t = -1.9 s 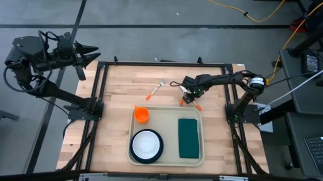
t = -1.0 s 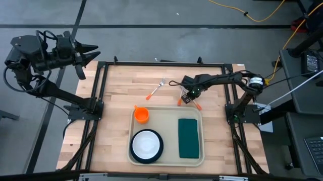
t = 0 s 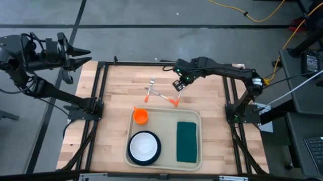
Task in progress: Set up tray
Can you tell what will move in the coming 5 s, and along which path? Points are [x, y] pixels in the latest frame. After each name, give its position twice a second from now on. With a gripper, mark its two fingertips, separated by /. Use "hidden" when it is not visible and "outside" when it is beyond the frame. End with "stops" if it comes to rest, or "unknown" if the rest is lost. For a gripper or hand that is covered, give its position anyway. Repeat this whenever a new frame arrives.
robot's left gripper: [93, 53]/[94, 59] [93, 53]/[94, 58] [103, 61]/[104, 66] [121, 60]/[122, 65] [134, 59]/[136, 63] [128, 50]/[130, 54] [128, 50]/[130, 54] [128, 50]/[130, 54] [129, 50]/[130, 54] stops
robot's right gripper: [183, 82]/[183, 82] [177, 88]/[177, 88] [167, 95]/[168, 94] [166, 97]/[167, 96] [162, 97]/[164, 93] [161, 99]/[163, 94] [162, 96]/[165, 91] [163, 99]/[164, 95] [164, 98]/[164, 98] [162, 93]/[162, 93] [164, 93]/[165, 92]

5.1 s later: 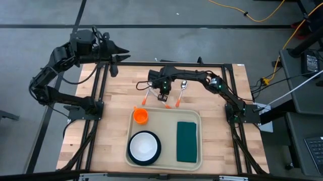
orange-handled knife: [159, 98] [159, 98] [159, 99] [159, 99] [159, 100] [160, 100] [160, 99] [161, 98] [163, 98] [165, 97] [167, 96]
robot's left gripper: [130, 52]/[131, 55] [134, 52]/[135, 56] [125, 43]/[126, 46] [125, 43]/[126, 46] [126, 43]/[127, 47] [129, 45]/[130, 49] stops
robot's right gripper: [165, 95]/[165, 94] [163, 102]/[163, 100] [165, 106]/[167, 102] [165, 107]/[167, 103] [165, 104]/[168, 99] [167, 101]/[169, 96] [168, 100]/[169, 97] [169, 100]/[169, 99] [170, 101]/[171, 99] [171, 100]/[171, 99] [174, 98]/[174, 96]

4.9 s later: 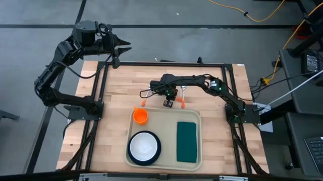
robot's right gripper: [174, 98]/[174, 97] [174, 97]/[174, 97] [173, 99]/[173, 98] [173, 100]/[174, 97] [165, 99]/[166, 97] [162, 98]/[164, 94] [165, 101]/[167, 96] [166, 99]/[166, 97] [166, 98]/[166, 97] [165, 96]/[165, 95] [166, 96]/[166, 95]

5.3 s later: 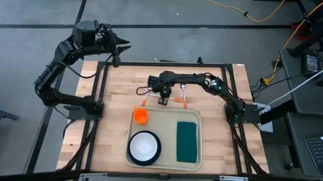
orange-handled knife: [165, 97] [165, 97] [165, 97] [165, 96] [166, 95] [169, 93] [170, 91] stops
robot's left gripper: [130, 42]/[131, 46] [130, 42]/[131, 46] [130, 43]/[131, 46] [130, 43]/[131, 46] [130, 43]/[131, 46] [130, 44]/[131, 47] [132, 47]/[133, 51] [137, 51]/[138, 55] [147, 62]/[146, 67] [157, 74]/[157, 79] [170, 78]/[169, 83]
robot's right gripper: [166, 97]/[166, 96] [164, 97]/[164, 96] [165, 98]/[165, 98] [166, 98]/[166, 98] [170, 96]/[170, 96] [172, 94]/[173, 94] [171, 91]/[171, 91] [172, 80]/[172, 80] [183, 90]/[184, 88] [178, 90]/[180, 88] [187, 89]/[189, 86]

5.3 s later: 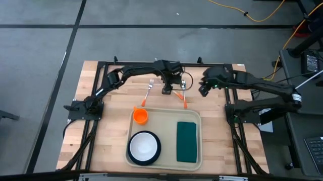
robot's left gripper: [173, 84]/[172, 89] [176, 89]/[175, 94] [176, 92]/[175, 98] [175, 94]/[175, 97] [175, 95]/[175, 96] [175, 94]/[175, 95] [176, 95]/[175, 95] [176, 93]/[176, 93] stops
robot's right gripper: [199, 83]/[202, 80] [201, 79]/[204, 76] [200, 77]/[203, 74] [201, 77]/[203, 74] [201, 77]/[203, 74] [200, 80]/[202, 77] [198, 84]/[200, 81] [196, 86]/[198, 84] stops

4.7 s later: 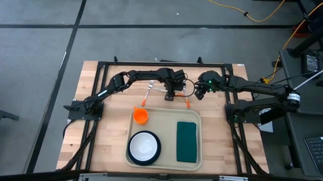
robot's left gripper: [175, 91]/[174, 95] [175, 93]/[174, 95] [174, 94]/[173, 94] [173, 94]/[173, 95] [173, 95]/[173, 95] [174, 94]/[174, 94] [174, 94]/[174, 94] [176, 93]/[176, 93] [172, 87]/[172, 88] [160, 88]/[160, 89] [155, 90]/[155, 90]
robot's right gripper: [195, 87]/[197, 84] [194, 87]/[197, 85] [195, 88]/[197, 85] [195, 92]/[197, 90] [198, 91]/[201, 89] [194, 93]/[196, 92] [192, 93]/[194, 92] [192, 93]/[194, 92] [189, 95]/[191, 94] [181, 95]/[183, 93] [178, 94]/[180, 93]

